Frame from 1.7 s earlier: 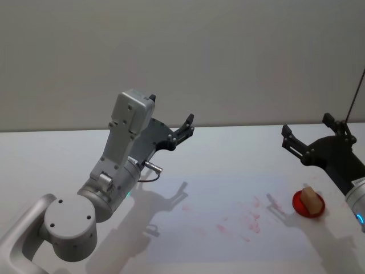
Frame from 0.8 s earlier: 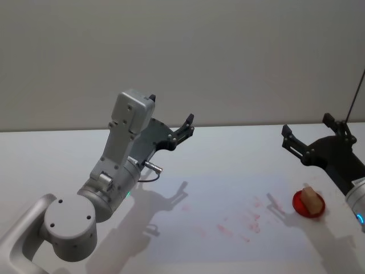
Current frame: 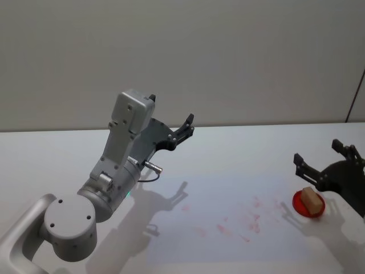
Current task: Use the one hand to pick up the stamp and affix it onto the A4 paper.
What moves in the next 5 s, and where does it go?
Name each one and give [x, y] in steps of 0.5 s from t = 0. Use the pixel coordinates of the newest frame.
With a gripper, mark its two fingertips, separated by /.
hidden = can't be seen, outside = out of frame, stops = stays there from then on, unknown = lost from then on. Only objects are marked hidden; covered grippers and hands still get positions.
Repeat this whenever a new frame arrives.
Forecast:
robot's right gripper: [296, 159]/[332, 145] [304, 176]/[339, 161] [307, 185]/[342, 171] [304, 193]/[338, 180] [299, 198]/[332, 186] [298, 202]/[331, 189] [296, 204]/[329, 192] [299, 203]/[325, 193] [309, 200]/[320, 196] [312, 198]/[319, 195] [313, 200]/[320, 198]

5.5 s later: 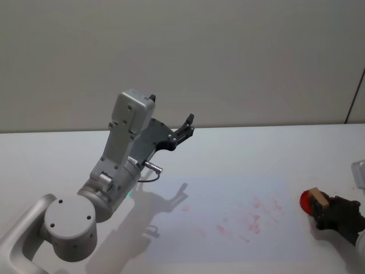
wooden stamp: [319, 201] [302, 183] [286, 165] [261, 167] [246, 177] [242, 183] [241, 187] [241, 190] [242, 189] [244, 179] [251, 160]
robot's right gripper: [312, 202]/[320, 199] [305, 189]/[313, 186] [285, 165]/[293, 162] [254, 169]/[261, 165] [241, 178]/[248, 174] [237, 185]/[243, 181] [236, 190]/[242, 186] [236, 192]/[242, 188] [237, 193]/[243, 189] [238, 179]/[244, 175] [244, 159]/[251, 155]

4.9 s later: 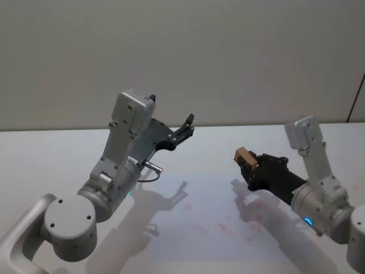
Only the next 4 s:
wooden stamp: [246, 160] [271, 159] [307, 172] [312, 183] [316, 194] [318, 200] [317, 197] stops
robot's right gripper: [241, 162]/[247, 158] [266, 160]/[273, 156] [301, 173]/[309, 170] [315, 194]/[322, 190] [317, 202]/[324, 198] [310, 202]/[317, 198] [310, 199]/[317, 195] [310, 195]/[318, 190] [301, 198]/[324, 185]

